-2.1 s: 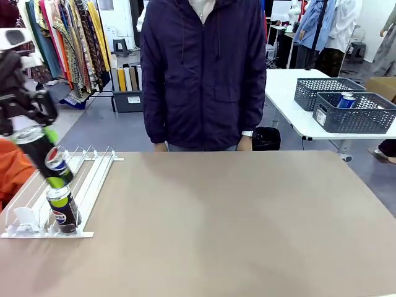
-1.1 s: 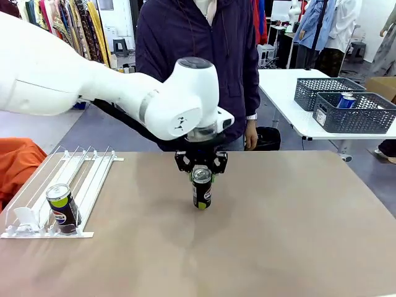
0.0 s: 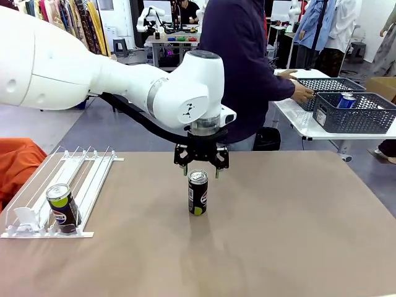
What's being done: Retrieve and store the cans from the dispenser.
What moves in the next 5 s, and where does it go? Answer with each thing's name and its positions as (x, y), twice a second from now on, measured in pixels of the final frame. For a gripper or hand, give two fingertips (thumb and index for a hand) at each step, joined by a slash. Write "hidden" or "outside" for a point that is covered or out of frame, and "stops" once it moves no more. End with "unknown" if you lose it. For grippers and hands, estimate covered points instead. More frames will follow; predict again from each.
dark gray plastic basket: (329, 94) (335, 88) (364, 61) (323, 155) (320, 185) (327, 191) stops
hand on the left: (313, 91)/(313, 97) (325, 85)/(322, 92) (339, 62)/(342, 68) (274, 123)/(275, 137) (272, 141)/(270, 161) (255, 143)/(253, 159) (211, 145)/(206, 151) (191, 153)/(187, 159) (194, 154)/(189, 161) (200, 153)/(189, 164) (207, 162)/(193, 178)
hand on the right: (297, 71)/(297, 79) (305, 69)/(308, 74) (324, 49)/(331, 46) (315, 118)/(329, 118) (321, 146)/(331, 145) (305, 146)/(313, 147) (271, 143)/(276, 148) (272, 149)/(276, 156) (267, 152)/(272, 158) (260, 153)/(264, 160) (254, 153)/(258, 160)
robot's left gripper: (217, 176)/(188, 173) (172, 139)/(138, 139) (50, 111)/(30, 134) outside/(1, 166) outside outside (11, 146)/outside (56, 171)/(19, 173) (50, 183)/(11, 177) (65, 182)/(28, 182) (71, 187)/(35, 187)

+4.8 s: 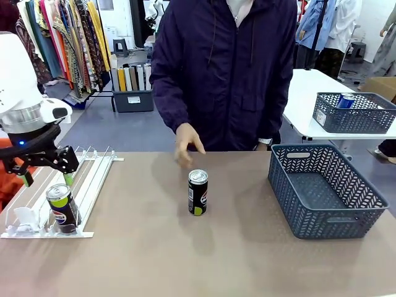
black and lime Pepsi can: (198, 192) (199, 193) (258, 163) (319, 162) (319, 167) stops
black and lime Pepsi can: (64, 209) (64, 209) (64, 209) (63, 206) (55, 193) (40, 175) (36, 167) (78, 155) (173, 163) (200, 185) (198, 183)
hand on the left: (204, 153)/(189, 166) (211, 177)/(199, 196) (263, 151)/(265, 168) (319, 148)/(326, 157) (290, 135)/(291, 143) (224, 144)/(221, 151) (192, 153)/(187, 160) (194, 156)/(189, 163) outside (178, 157)/(174, 164) outside
hand on the right: (256, 154)/(260, 161) (252, 152)/(256, 159) (253, 151)/(257, 158) (255, 152)/(259, 159) (260, 151)/(265, 157) (264, 150)/(269, 157) (265, 150)/(269, 157) (267, 150)/(271, 157) (260, 151)/(264, 158) (254, 153)/(259, 159) (245, 154)/(249, 161)
robot's left gripper: (69, 184)/(32, 184) (75, 196)/(40, 197) (79, 201)/(48, 203) (74, 203)/(52, 204) (71, 194)/(47, 195) (46, 156)/(18, 158) (47, 160)/(19, 163) (71, 151)/(46, 154) (195, 159)/(176, 156) (210, 185)/(193, 178) (208, 181)/(190, 175)

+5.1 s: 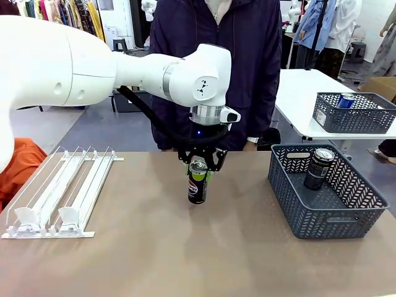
black and lime Pepsi can: (197, 183) (197, 187) (197, 187) (197, 187) (246, 148) (295, 165) stops
hand on the left: outside outside (180, 156)/(171, 163) (212, 161)/(184, 169) (241, 132)/(245, 150) (303, 148)/(306, 158) (269, 143)/(268, 152) (214, 136)/(206, 141) (198, 148)/(193, 155) (207, 149)/(202, 153) (261, 144)/(254, 161)
hand on the right: (243, 155)/(247, 161) (245, 154)/(250, 161) (245, 154)/(249, 161) (251, 152)/(256, 158) (256, 148)/(261, 150) (257, 149)/(262, 154) (261, 150)/(265, 155) (263, 150)/(268, 157) (264, 150)/(268, 157) (275, 144)/(279, 150) (326, 139)/(332, 152)
robot's left gripper: (208, 181)/(190, 175) (213, 175)/(188, 167) (196, 130)/(168, 128) (89, 111)/(75, 129) (32, 118)/(42, 142) (44, 115)/(47, 140) stops

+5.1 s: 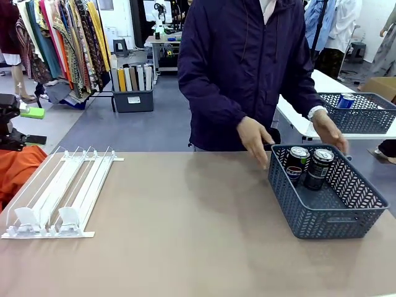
black and lime Pepsi can: (319, 169) (323, 127) (327, 84) (326, 74) (320, 84) (316, 92) stops
black and lime Pepsi can: (295, 167) (306, 128) (317, 88) hidden hidden hidden hidden hidden hidden hidden hidden
dark gray plastic basket: (327, 191) (337, 141) (347, 92) (346, 78) (337, 87) (330, 95) stops
hand on the left: (273, 143)/(267, 164) (301, 111)/(297, 127) (329, 80)/(328, 90) (327, 77)/(326, 84) (307, 92)/(304, 100) (273, 114)/(269, 122) (195, 156)/(190, 163) (158, 156)/(153, 163) outside outside outside
hand on the right: (338, 139)/(344, 153) (328, 104)/(334, 112) (318, 68)/(325, 70) (309, 61)/(313, 63) (299, 72)/(300, 78) (283, 94)/(283, 103) (248, 149)/(253, 154) (241, 156)/(246, 162) (246, 158)/(250, 164) (245, 152)/(249, 158) (244, 151)/(249, 156)

